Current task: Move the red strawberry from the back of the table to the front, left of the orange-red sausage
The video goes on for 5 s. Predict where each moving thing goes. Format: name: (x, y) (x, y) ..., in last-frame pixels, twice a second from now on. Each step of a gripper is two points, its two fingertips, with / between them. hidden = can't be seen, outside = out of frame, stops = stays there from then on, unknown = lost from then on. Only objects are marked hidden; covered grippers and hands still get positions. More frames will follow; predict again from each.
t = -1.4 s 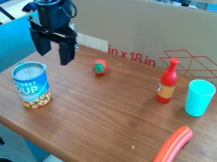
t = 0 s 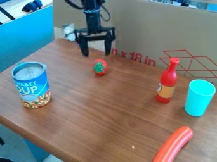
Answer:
red strawberry: (100, 67) (98, 67) (95, 67) (93, 67) (93, 72) (94, 78) (107, 90) (106, 107) (110, 118) (113, 124) (114, 127)
black robot gripper: (86, 56)/(107, 55) (86, 64)/(107, 62) (86, 71)/(105, 69) (84, 72)/(103, 71) (85, 76)/(103, 78) (86, 82)/(104, 87) (100, 91)/(118, 101) (100, 108)/(117, 119) (103, 119)/(120, 130) (106, 124)/(123, 136) (103, 115)/(122, 127)

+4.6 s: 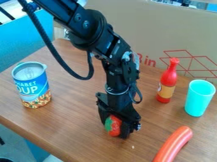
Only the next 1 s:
black robot gripper: (106, 125)/(124, 137) (102, 112)/(122, 125) (76, 73)/(95, 87)

